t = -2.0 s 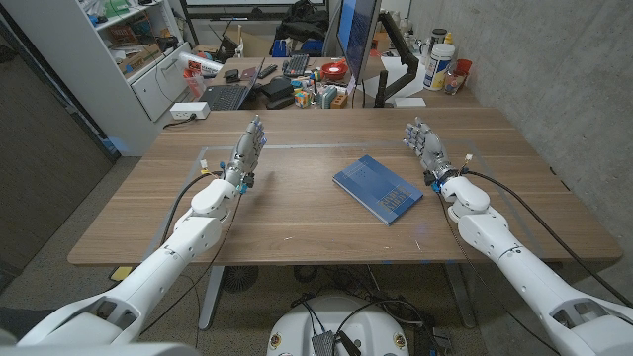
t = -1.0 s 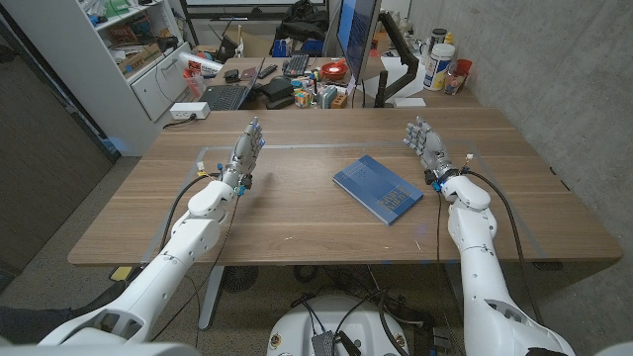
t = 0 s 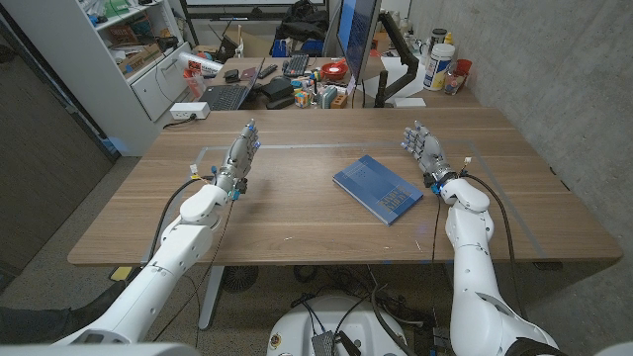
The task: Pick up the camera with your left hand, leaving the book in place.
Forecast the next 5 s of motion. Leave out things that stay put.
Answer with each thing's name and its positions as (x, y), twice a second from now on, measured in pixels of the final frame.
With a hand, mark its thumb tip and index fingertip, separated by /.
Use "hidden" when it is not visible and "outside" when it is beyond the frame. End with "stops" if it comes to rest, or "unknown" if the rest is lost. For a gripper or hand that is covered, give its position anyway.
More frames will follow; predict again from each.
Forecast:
left robot hand: (252, 128)/(252, 120) (250, 129)/(250, 121) (247, 129)/(248, 121) (242, 129)/(245, 121) (238, 129)/(241, 121) (234, 129)/(238, 122) (230, 130)/(234, 123) (229, 128)/(227, 122) (228, 127)/(222, 121) (228, 130)/(217, 121) (226, 136)/(211, 124)

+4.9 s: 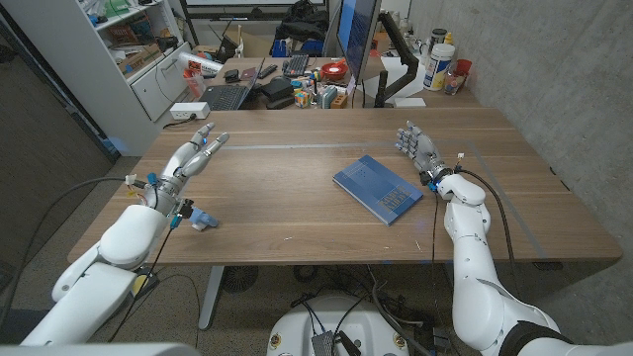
left robot hand: (228, 134)/(213, 124) (222, 141)/(204, 128) (218, 147)/(198, 130) (214, 153)/(192, 133) (212, 159)/(188, 136) (211, 165)/(188, 140) (211, 170)/(189, 143) (211, 174)/(189, 145) (208, 176)/(188, 147) (206, 179)/(186, 149) (205, 183)/(185, 154)

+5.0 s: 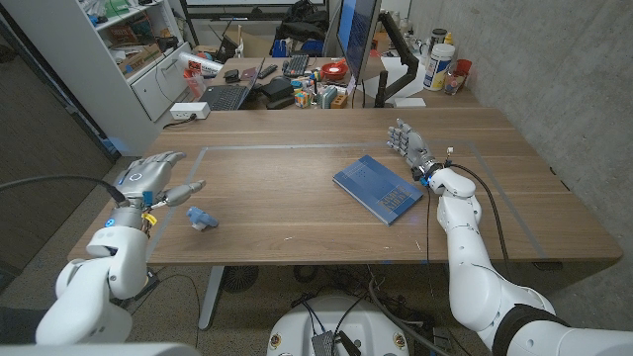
left robot hand: (205, 183)/(185, 154) (208, 185)/(188, 157) (208, 193)/(189, 165) (208, 199)/(188, 170) (208, 202)/(189, 173) (208, 205)/(190, 177) (208, 209)/(191, 181) (208, 211)/(191, 184) (208, 214)/(191, 187) (209, 216)/(192, 190) (210, 219)/(193, 193)

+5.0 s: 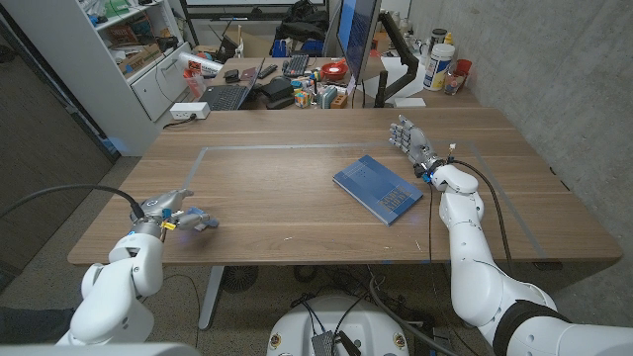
left robot hand: (210, 219)/(193, 193) (212, 218)/(196, 193) (215, 221)/(198, 196) (217, 222)/(199, 199) (217, 222)/(202, 200) (217, 223)/(204, 201) (217, 224)/(206, 203) (218, 225)/(209, 205) (216, 224)/(211, 213) stops

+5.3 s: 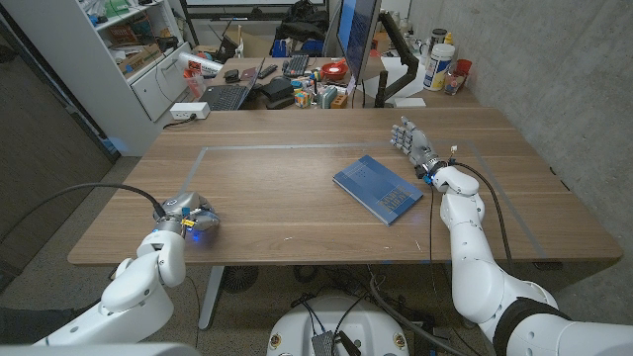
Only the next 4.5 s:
small light blue camera: (203, 216) (203, 212) (203, 209) (204, 205) (208, 198) (211, 191) (212, 185) (212, 179) (213, 173) (212, 169)
left robot hand: (218, 220)/(214, 212) (217, 216)/(214, 209) (217, 213)/(214, 206) (218, 209)/(216, 202) (222, 203)/(220, 194) (226, 196)/(223, 187) (226, 191)/(224, 181) (226, 185)/(225, 175) (228, 179)/(225, 169) (225, 175)/(221, 162)

